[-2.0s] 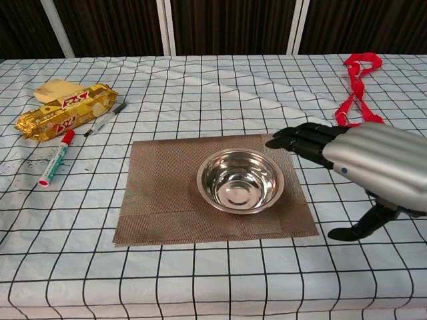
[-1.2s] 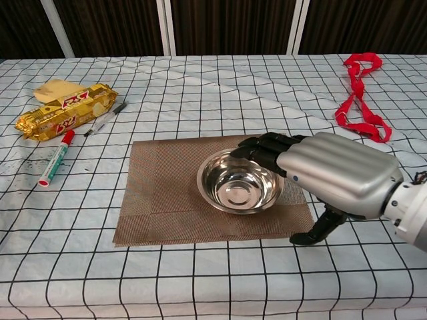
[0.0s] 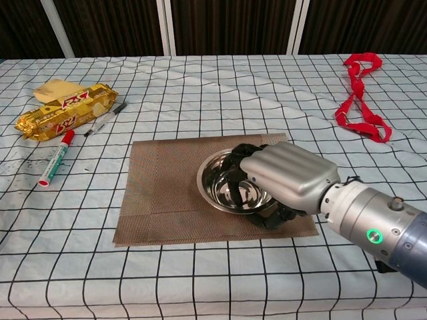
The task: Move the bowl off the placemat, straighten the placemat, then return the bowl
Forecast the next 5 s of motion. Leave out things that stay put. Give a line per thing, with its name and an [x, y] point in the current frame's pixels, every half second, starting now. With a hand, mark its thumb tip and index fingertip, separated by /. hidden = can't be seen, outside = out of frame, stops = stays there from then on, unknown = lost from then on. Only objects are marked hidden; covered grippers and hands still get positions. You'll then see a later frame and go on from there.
stainless steel bowl: [240, 181] [263, 166] [326, 141] [373, 157] [371, 159] hidden [371, 159] stops
right robot hand: [249, 215]/[240, 208] [276, 198]/[276, 193] [339, 169]/[335, 159] [387, 185]/[365, 153] [368, 205]/[327, 148] [312, 233]/[274, 185] [305, 229]/[271, 188] [305, 227]/[273, 187] [302, 232]/[270, 193] [299, 232]/[270, 198] [294, 226]/[270, 199]

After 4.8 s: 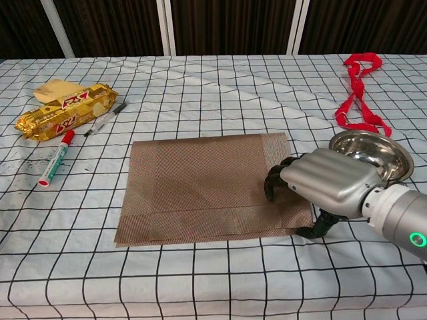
brown woven placemat: [213, 189] [209, 187] [206, 185] [206, 184] [206, 184] [208, 185] [208, 186] [210, 184] [206, 170] [203, 154] [202, 150]
right robot hand: [296, 231]/[270, 201] [291, 221]/[269, 196] [289, 212]/[269, 192] [292, 212]/[274, 193] [290, 208]/[279, 200] [288, 201]/[284, 199] [277, 193]/[275, 192] [255, 149]/[253, 147] [235, 87]/[234, 84] [230, 54]/[231, 51] [231, 51]/[234, 41]

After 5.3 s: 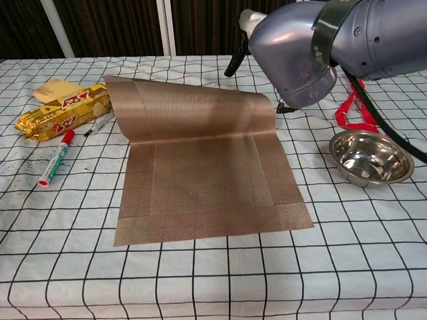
right robot hand: [227, 75]/[235, 52] [220, 65]/[230, 17] [334, 65]/[354, 0] outside outside outside outside outside outside outside outside
left robot hand: outside outside outside outside outside [77, 207]/[125, 142] [102, 231]/[151, 174] [107, 240]/[158, 181] [115, 241]/[161, 189] [132, 229]/[158, 202] [143, 225]/[164, 203]

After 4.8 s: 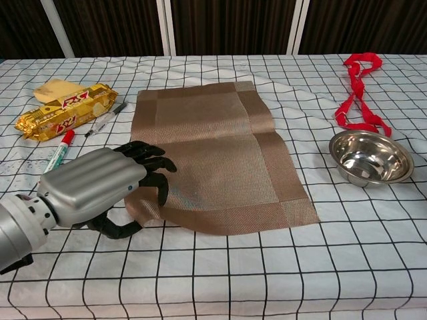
brown woven placemat: [211, 161] [212, 162] [213, 161] [214, 162] [221, 173] [222, 198] [184, 200] [147, 185] [149, 166] [141, 148] [121, 151]
left robot hand: [142, 224]/[161, 205] [146, 224]/[165, 203] [158, 220]/[162, 209] [160, 220]/[162, 215] [176, 241]/[179, 233] [159, 270]/[165, 261] [71, 239]/[76, 230] [36, 166]/[38, 160] [57, 113]/[56, 109] [56, 75]/[58, 71] [20, 72]/[17, 44]

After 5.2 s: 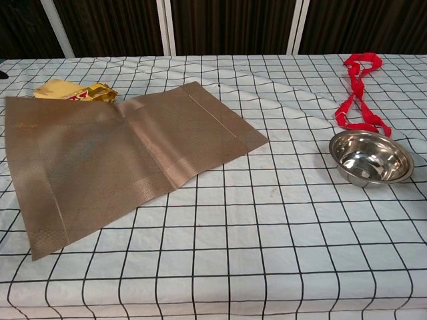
right robot hand: outside outside outside [349, 97]/[343, 23] [294, 122]/[257, 72] [266, 137]/[236, 93] [253, 148]/[225, 108] [246, 152]/[219, 115] [249, 152]/[225, 122] [254, 150]/[230, 122] [257, 151]/[230, 119]

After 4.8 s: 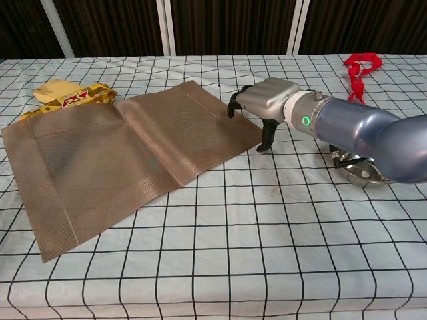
stainless steel bowl: [371, 159] [371, 159] [370, 159] [368, 159] [363, 159] stops
brown woven placemat: [118, 159] [118, 159] [118, 159] [118, 159] [118, 159] [118, 159] [117, 159] [120, 161] [129, 169] [152, 179] [159, 189]
right robot hand: [257, 150]/[230, 118] [258, 152]/[230, 120] [257, 154]/[227, 121] [255, 155]/[222, 121] [244, 155]/[216, 127] [233, 154]/[210, 132] [230, 146]/[224, 139] [228, 141]/[227, 138] [238, 148]/[236, 145] [266, 160]/[264, 157] [271, 186]/[270, 183]

